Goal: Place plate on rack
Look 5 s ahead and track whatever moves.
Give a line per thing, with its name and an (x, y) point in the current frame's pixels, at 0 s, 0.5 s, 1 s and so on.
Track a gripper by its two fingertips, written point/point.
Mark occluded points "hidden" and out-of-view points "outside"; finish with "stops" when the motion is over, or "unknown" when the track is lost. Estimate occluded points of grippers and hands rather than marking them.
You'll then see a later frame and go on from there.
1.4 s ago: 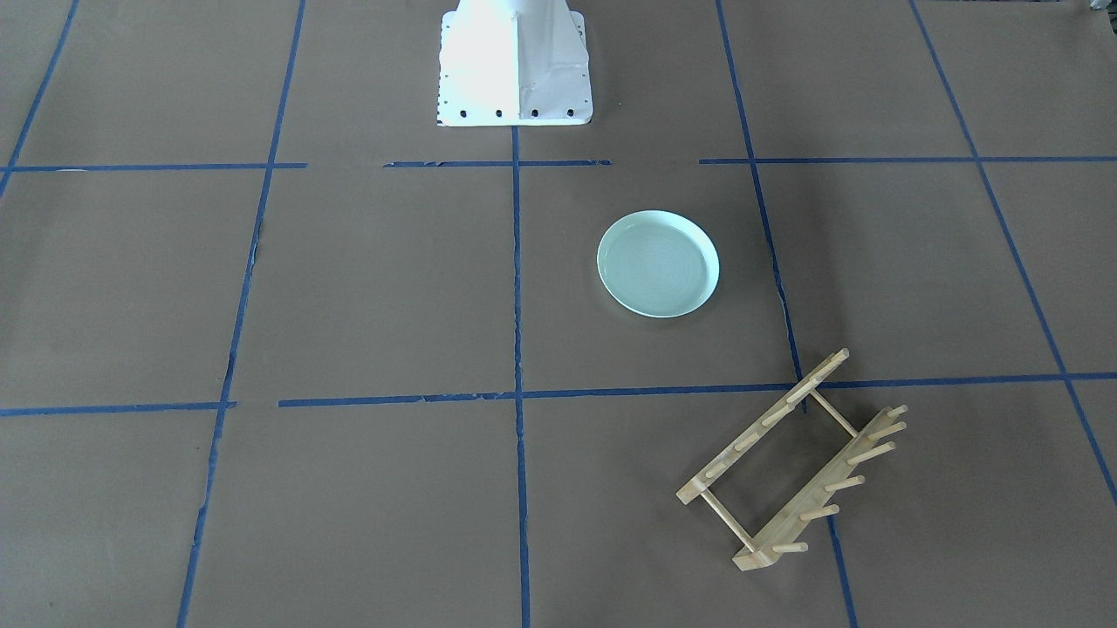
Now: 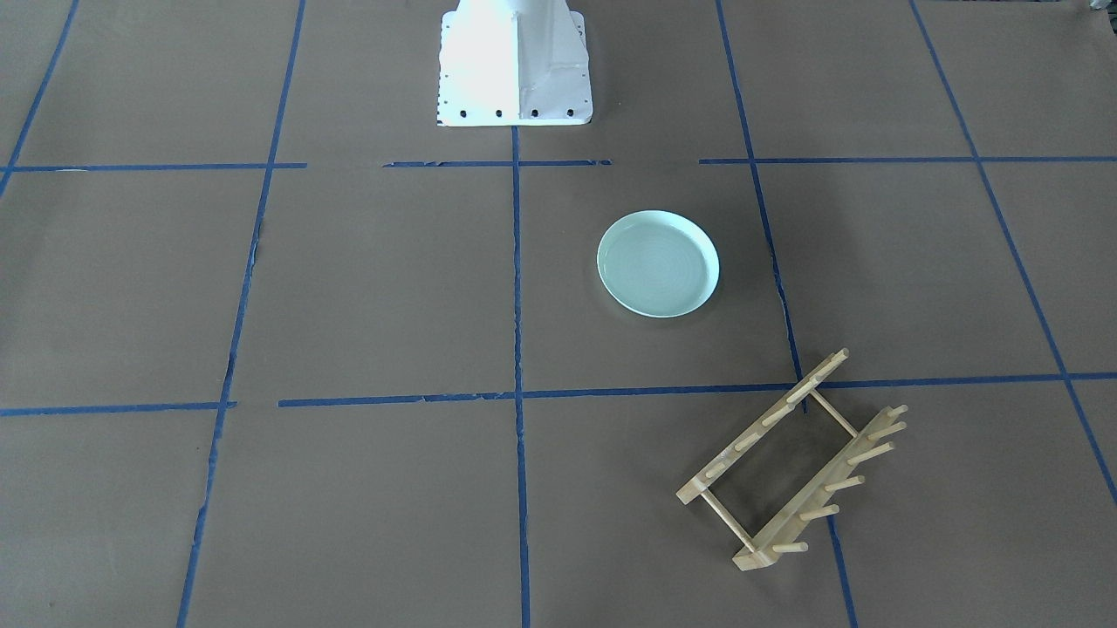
pale green plate: (658, 263) (658, 263) (658, 263) (658, 263) (658, 263) (658, 263) (658, 263) (657, 262) (655, 258) (670, 247) (718, 224)
robot's left gripper: outside outside/(1057, 253) (898, 247)/(819, 247) (714, 247)/(645, 256) (640, 261)/(581, 271) (629, 269)/(575, 280) (626, 269)/(576, 278) (620, 271)/(589, 277) (610, 272)/(597, 274) (599, 265)/(598, 265) (623, 227)/(621, 227)

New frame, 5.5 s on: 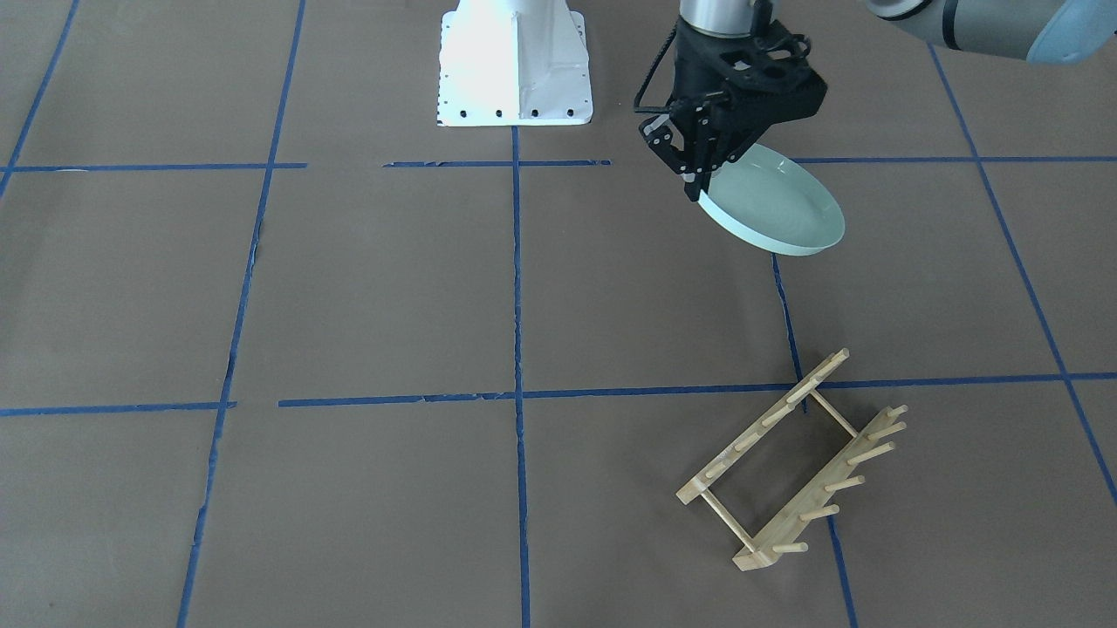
pale green plate: (770, 199) (823, 177) (871, 160) (874, 192) (876, 224) (872, 275) (859, 355) (845, 435) (841, 474) (840, 490) (834, 500)
robot's left gripper: (698, 198)/(696, 199) (775, 168)/(772, 167) (807, 119)/(805, 118) (829, 99)/(828, 98) (859, 127)/(859, 125) (874, 221)/(874, 219) (848, 325)/(848, 324) (838, 411)/(837, 410) (840, 448)/(840, 447) (839, 469)/(839, 469) (829, 479)/(829, 479)

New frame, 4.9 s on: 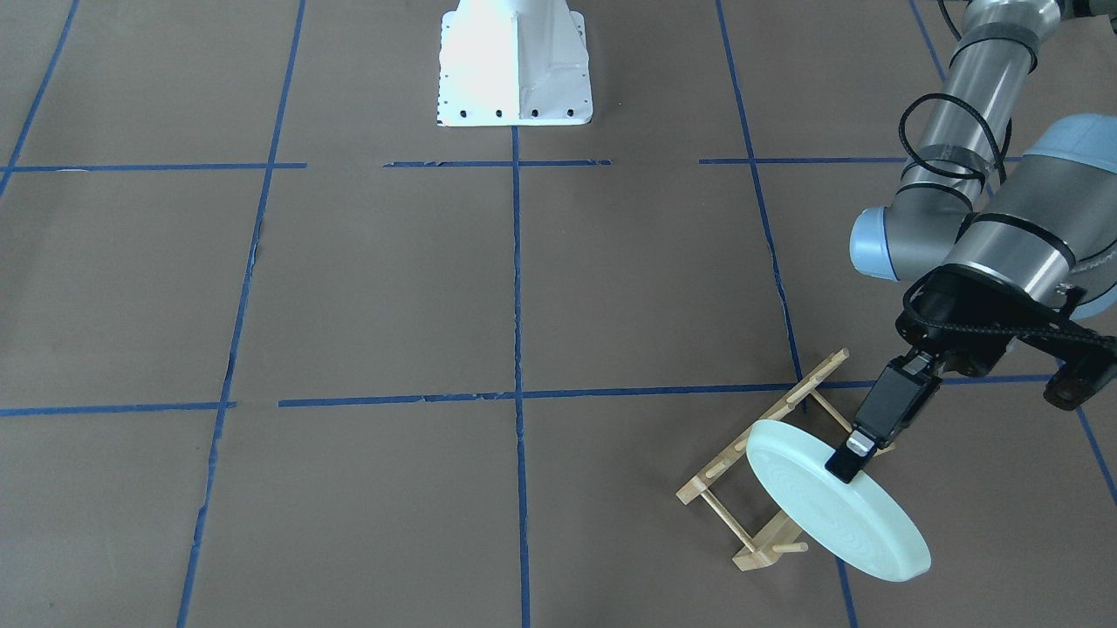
pale green plate: (838, 501) (824, 497) (811, 494) (796, 492) (779, 492) stops
robot's left gripper: (834, 479)/(834, 479) (812, 477)/(812, 476) (792, 471)/(792, 471) (793, 475)/(793, 475) (793, 474)/(782, 469) (816, 466)/(796, 454) (893, 408)/(863, 386) (1062, 332)/(1004, 306) outside/(1093, 276) outside outside

